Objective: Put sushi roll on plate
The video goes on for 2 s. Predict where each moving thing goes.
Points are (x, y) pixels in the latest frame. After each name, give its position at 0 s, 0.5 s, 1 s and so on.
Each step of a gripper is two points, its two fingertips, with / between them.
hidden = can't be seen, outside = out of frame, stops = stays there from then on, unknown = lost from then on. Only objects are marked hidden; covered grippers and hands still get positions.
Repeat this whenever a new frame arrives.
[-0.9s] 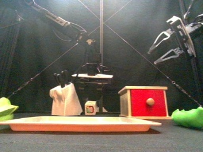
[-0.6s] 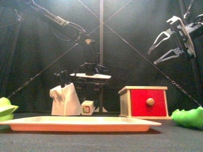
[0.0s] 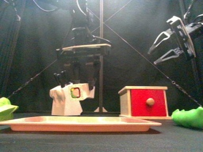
sushi roll: (82, 92) (82, 100) (82, 105) (85, 110) (86, 113)
robot's left gripper: (82, 84)/(98, 84) (78, 88)/(103, 84) (78, 93)/(104, 89) (75, 93)/(106, 89) (75, 93)/(106, 89)

